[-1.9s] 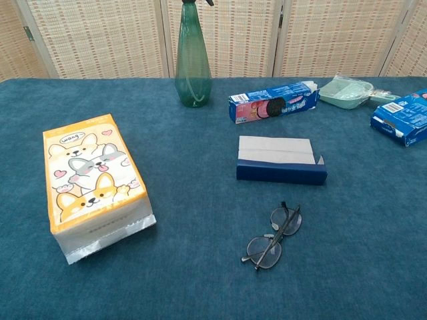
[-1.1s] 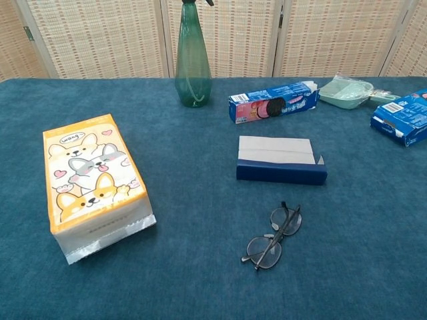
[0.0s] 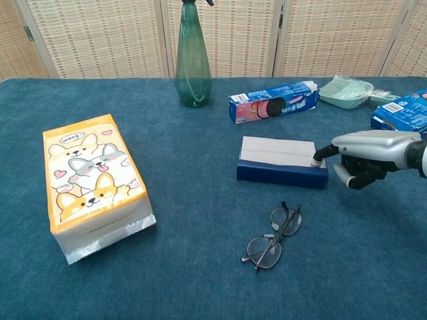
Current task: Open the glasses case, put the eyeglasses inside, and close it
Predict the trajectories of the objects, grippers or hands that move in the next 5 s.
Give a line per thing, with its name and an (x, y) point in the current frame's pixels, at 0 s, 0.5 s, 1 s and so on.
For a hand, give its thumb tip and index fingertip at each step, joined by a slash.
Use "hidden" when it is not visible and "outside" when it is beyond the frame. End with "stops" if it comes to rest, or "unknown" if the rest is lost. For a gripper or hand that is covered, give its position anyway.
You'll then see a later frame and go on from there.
dark blue glasses case: (282, 163) (291, 175) (291, 175) (319, 174) (354, 176) (352, 177) (342, 179) (309, 170) (287, 164) (283, 163) (283, 163)
silver robot hand: (336, 167)/(314, 165) (353, 148)/(328, 161) (269, 167)/(252, 183) (284, 153)/(272, 165) (336, 149)/(312, 141) (361, 180)/(322, 149) (322, 175)/(284, 148) (276, 159)/(247, 131) (261, 154)/(233, 123) (272, 184)/(239, 157) (283, 223)/(248, 201)

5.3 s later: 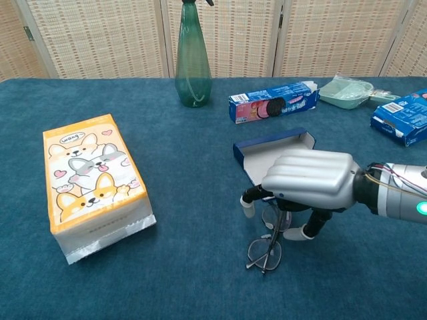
thin-framed eyeglasses: (270, 237) (270, 237) (268, 236) (281, 201) (289, 169) (287, 165) (285, 167) (280, 159) (277, 149) stops
silver robot hand: (285, 235)/(250, 216) (277, 232)/(264, 227) (273, 235)/(269, 231) (282, 199)/(279, 197) (291, 167)/(288, 164) (297, 165)/(273, 137) (294, 170)/(249, 124) (277, 162)/(236, 115) (270, 151)/(233, 106) (282, 151)/(241, 103) (313, 167)/(272, 120)

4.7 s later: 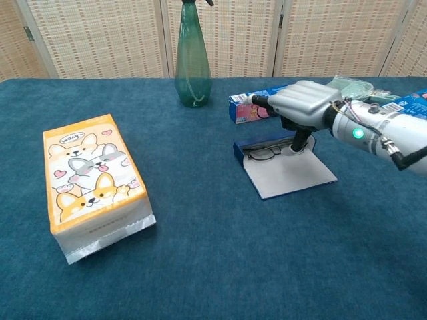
dark blue glasses case: (283, 162) (283, 162) (283, 162) (283, 162) (272, 153) (267, 151) (273, 158) (282, 169) (277, 174) (266, 173) (265, 171)
thin-framed eyeglasses: (276, 150) (276, 150) (276, 150) (276, 150) (267, 146) (266, 146) (272, 156) (281, 167) hidden hidden hidden
silver robot hand: (288, 151)/(244, 102) (330, 177)/(290, 131) (331, 187)/(294, 143) (326, 187)/(287, 144) (313, 171)/(278, 135) (288, 158)/(276, 149) (298, 160)/(291, 154) (303, 161)/(297, 156) (286, 159)/(280, 154) (265, 155)/(261, 153) (264, 154)/(254, 146)

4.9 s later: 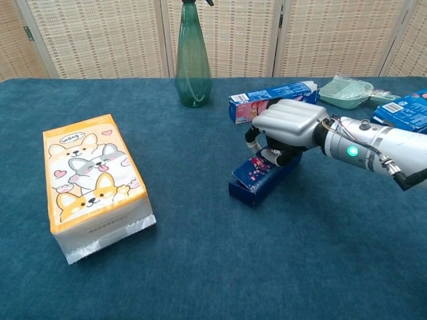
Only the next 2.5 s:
silver robot hand: (263, 153)/(259, 152) (269, 159)/(233, 121) (288, 172)/(240, 128) (281, 177)/(255, 154) (283, 173)/(252, 149) (342, 145)/(300, 90)

